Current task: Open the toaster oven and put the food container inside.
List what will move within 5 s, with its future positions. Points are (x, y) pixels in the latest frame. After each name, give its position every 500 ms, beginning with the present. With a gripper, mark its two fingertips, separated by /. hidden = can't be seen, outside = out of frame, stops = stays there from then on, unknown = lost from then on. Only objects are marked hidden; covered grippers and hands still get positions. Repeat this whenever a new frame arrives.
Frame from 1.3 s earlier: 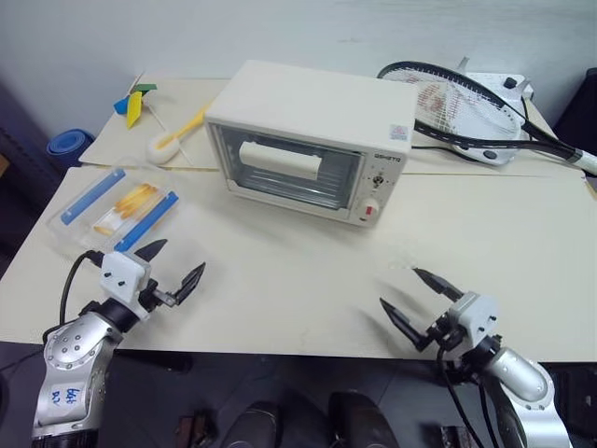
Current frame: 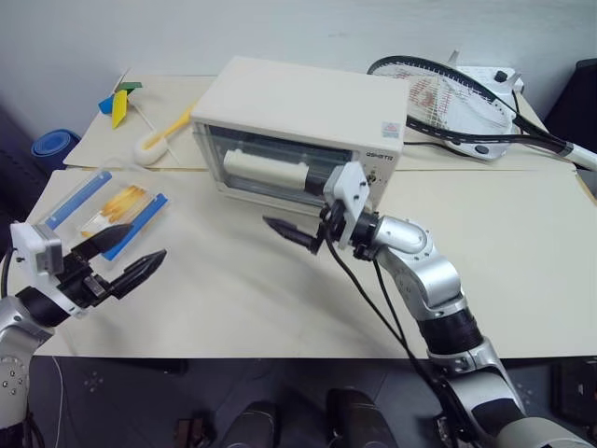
glass toaster oven door with white handle: (273, 169) (257, 195) (259, 217) (262, 234) stops
clear food container with blue clips: (100, 214) (100, 214) (100, 214) (100, 214) (100, 214) (100, 214) (110, 213) (163, 211) (216, 208) (250, 211) (258, 204)
left gripper: (132, 225)/(167, 250) (152, 161)/(162, 168) (194, 186)/(197, 189) (203, 231)/(205, 234) (157, 235)/(160, 239) (100, 229)/(102, 234) (82, 219)/(85, 225) (128, 200)/(131, 205) (175, 181)/(177, 185) (210, 186)/(212, 190) (219, 201)/(221, 205)
right gripper: (277, 171)/(262, 217) (270, 214)/(267, 268) (319, 262)/(309, 310) (375, 240)/(351, 283) (368, 229)/(345, 275) (345, 225)/(327, 276) (333, 223)/(316, 277) (339, 226)/(321, 278) (346, 228)/(326, 278) (342, 231)/(323, 274) (319, 235)/(307, 261)

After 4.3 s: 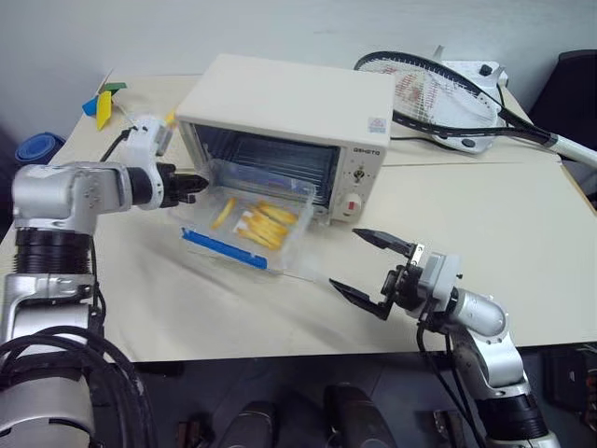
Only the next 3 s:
glass toaster oven door with white handle: (262, 237) (262, 237) (262, 237) (261, 237) (258, 236) (257, 236) (261, 194)
clear food container with blue clips: (246, 214) (255, 207) (263, 200) (269, 190) (265, 171) (268, 167) (271, 166)
left gripper: (206, 180)/(208, 184) (215, 195)/(217, 199) (224, 210)/(226, 214) (231, 218)/(233, 221) (232, 195)/(234, 199) (190, 223)/(198, 253) (167, 228)/(182, 263)
right gripper: (352, 230)/(329, 279) (328, 233)/(314, 266) (305, 237)/(298, 254) (290, 235)/(289, 238) (307, 208)/(306, 212) (339, 252)/(338, 255) (341, 198)/(338, 201)

